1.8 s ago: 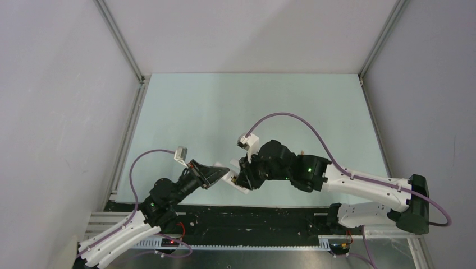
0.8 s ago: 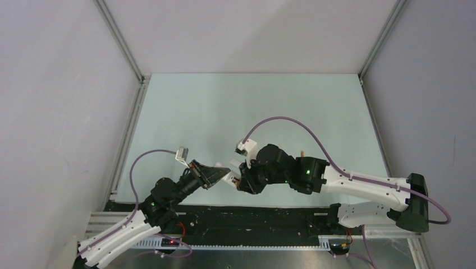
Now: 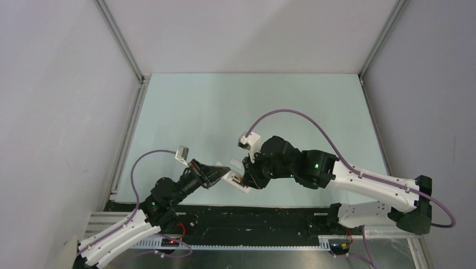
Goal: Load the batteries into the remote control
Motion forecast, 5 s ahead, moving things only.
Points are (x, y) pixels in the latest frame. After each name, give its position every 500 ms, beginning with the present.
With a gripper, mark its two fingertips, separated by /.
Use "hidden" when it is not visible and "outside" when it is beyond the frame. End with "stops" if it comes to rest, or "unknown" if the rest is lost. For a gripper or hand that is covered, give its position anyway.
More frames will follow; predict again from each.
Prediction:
robot's right gripper: (242, 182)/(243, 181) (241, 178)/(242, 177) (241, 183)/(242, 182) (239, 186)/(241, 185) (239, 187)/(242, 184) (238, 188)/(242, 182) (236, 184)/(242, 176) (252, 184)/(254, 182) (252, 190)/(252, 190) (249, 187)/(249, 187) (247, 186)/(247, 186)

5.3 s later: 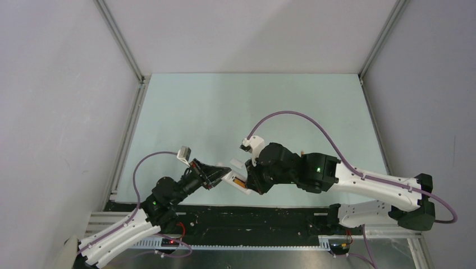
robot's right gripper: (246, 185)/(246, 185) (245, 184)/(245, 184) (242, 183)/(242, 183) (247, 179)/(248, 179) (251, 186)/(251, 186) (247, 187)/(247, 187) (246, 188)/(246, 188) (246, 188)/(246, 188) (246, 189)/(246, 189) (245, 189)/(246, 189) (244, 195)/(244, 194)

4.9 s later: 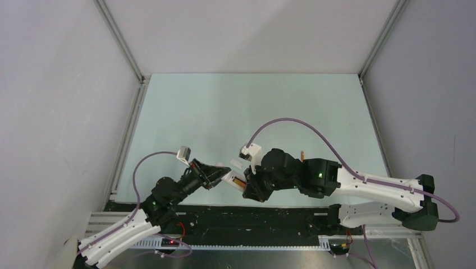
robot's right gripper: (243, 195)/(244, 194) (250, 186)/(250, 186) (249, 187)/(249, 187) (248, 185)/(248, 185) (247, 185)/(247, 185) (247, 185)/(247, 185) (246, 184)/(246, 184) (245, 183)/(246, 183) (246, 182)/(246, 182) (243, 182)/(243, 182) (241, 180)/(244, 178)

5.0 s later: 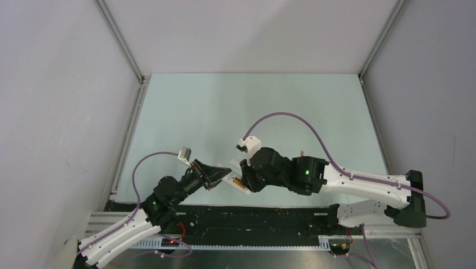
orange battery: (239, 183) (239, 182) (238, 182) (238, 183) (239, 184) (239, 184) (239, 186) (235, 191) (234, 195) (236, 194) (237, 192)
orange battery: (302, 156) hidden hidden hidden (302, 156) (297, 158) hidden (272, 162) (270, 167) (272, 182) (276, 199)
robot's left gripper: (231, 170)/(231, 169) (230, 169)/(230, 167) (230, 168)/(229, 167) (230, 169)/(229, 168) (230, 169)/(230, 168) (231, 169)/(230, 168) (231, 170)/(231, 170) (229, 174)/(229, 176) (228, 177)/(227, 180) (229, 176)/(229, 179) (231, 175)/(231, 177)
robot's right gripper: (242, 181)/(243, 180) (260, 151)/(272, 148) (293, 159)/(310, 164) (294, 157)/(306, 161) (296, 156)/(303, 158) (298, 156)/(299, 157) (278, 159)/(279, 159) (272, 165)/(274, 164) (271, 169)/(272, 168) (271, 182)/(271, 180) (276, 200)/(275, 199)

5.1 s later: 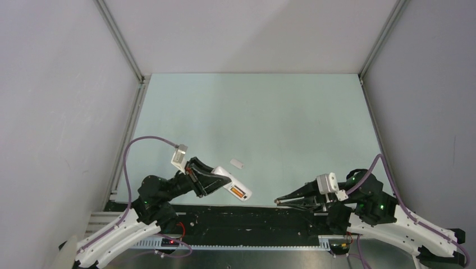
orange battery: (277, 201) (276, 199) (279, 171) hidden (284, 187) (285, 187) hidden hidden hidden hidden hidden
robot's right gripper: (276, 202)/(276, 200) (274, 200)/(274, 198) (278, 172)/(279, 172) (288, 182)/(289, 183) (286, 186)/(287, 187) (276, 179)/(289, 187) (272, 181)/(286, 189) (272, 184)/(286, 191) (269, 181)/(283, 188) (266, 174)/(279, 181) (266, 167)/(279, 171)

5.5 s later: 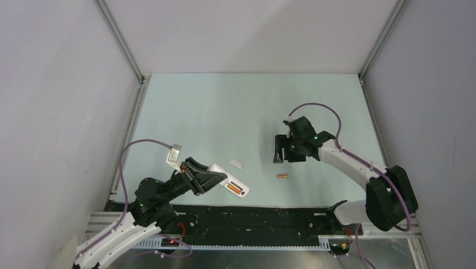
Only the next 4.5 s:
orange battery: (283, 176) (283, 176) (283, 176) (283, 177) hidden (283, 178) (282, 180) (280, 182) (275, 171) (248, 165)
robot's right gripper: (274, 161)/(288, 160) (271, 170)/(286, 169) (269, 175)/(285, 173) (273, 182)/(289, 180) (276, 183)/(291, 180) (278, 179)/(289, 176) (277, 178)/(281, 176) (279, 177)/(279, 177) (274, 165)/(274, 165) (246, 156)/(246, 156)

